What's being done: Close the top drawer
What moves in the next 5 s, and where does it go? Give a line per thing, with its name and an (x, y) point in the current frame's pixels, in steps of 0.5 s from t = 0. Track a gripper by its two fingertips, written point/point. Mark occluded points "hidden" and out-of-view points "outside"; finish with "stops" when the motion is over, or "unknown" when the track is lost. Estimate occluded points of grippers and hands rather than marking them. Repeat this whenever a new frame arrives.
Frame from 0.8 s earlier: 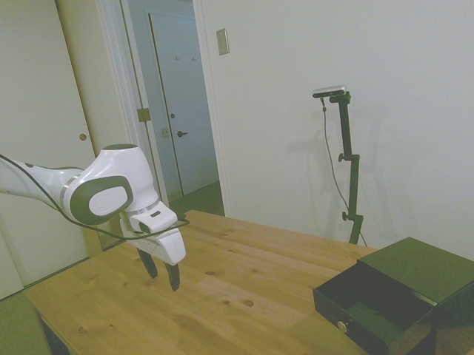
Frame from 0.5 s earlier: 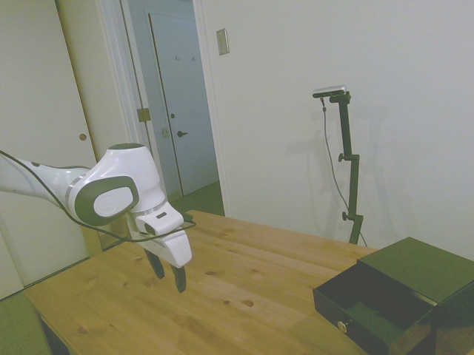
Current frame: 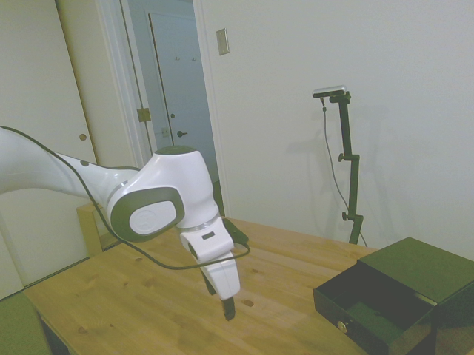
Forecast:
black drawer with gold knob: (373, 308) (373, 308) (373, 308) (373, 308) (373, 308) (373, 307) (377, 302) (390, 296) (402, 289) (409, 285) (411, 283)
gripper: (226, 311)/(211, 288) (287, 333)/(270, 303) (318, 339)/(297, 307) (315, 331)/(299, 308) (318, 325)/(309, 311) (324, 312)/(323, 311) (330, 306)/(330, 306) (351, 302)/(351, 302) (366, 297)/(366, 297) (376, 291)/(376, 291) (382, 285)/(382, 285)

